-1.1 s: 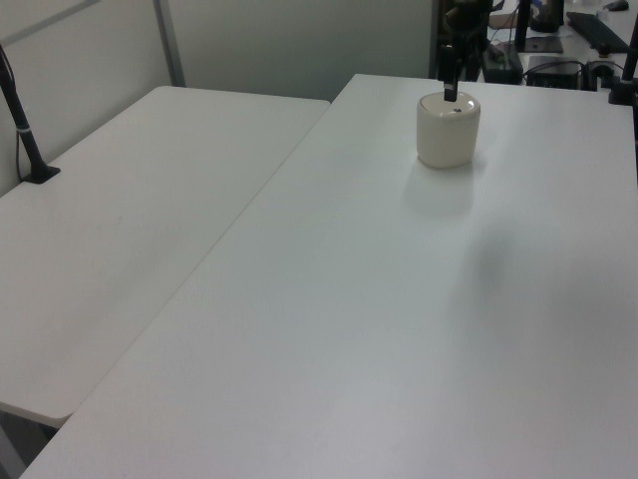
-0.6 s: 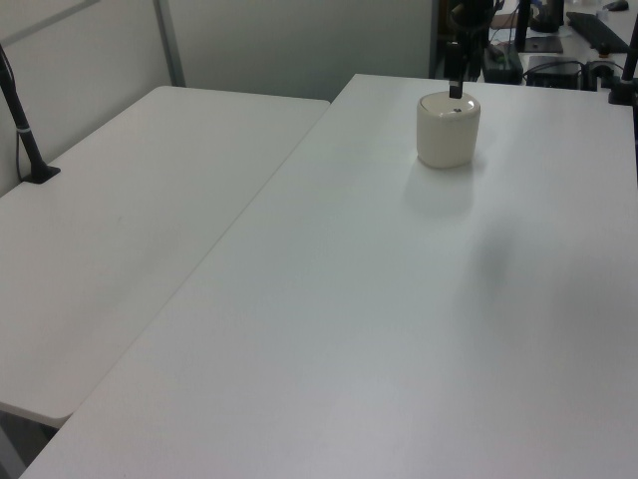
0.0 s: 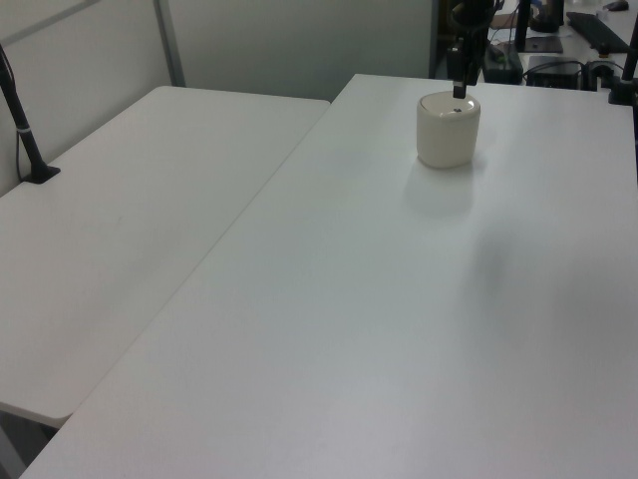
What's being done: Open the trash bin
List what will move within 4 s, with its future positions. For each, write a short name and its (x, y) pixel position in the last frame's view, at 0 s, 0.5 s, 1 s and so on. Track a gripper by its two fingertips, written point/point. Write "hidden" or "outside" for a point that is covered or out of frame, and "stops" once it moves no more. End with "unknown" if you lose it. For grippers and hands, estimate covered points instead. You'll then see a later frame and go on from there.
cream trash bin lid: (449, 103) (449, 103) (449, 103) (449, 103) (449, 103) (449, 104) (444, 93) (440, 80) (440, 77)
gripper: (470, 85)/(459, 97) (468, 78)/(467, 78) (461, 65)/(461, 66) (455, 93)/(455, 93) (450, 103)/(450, 103) (450, 111)/(450, 111) (449, 103)/(448, 103) (472, 75)/(468, 78) (485, 71)/(467, 87)

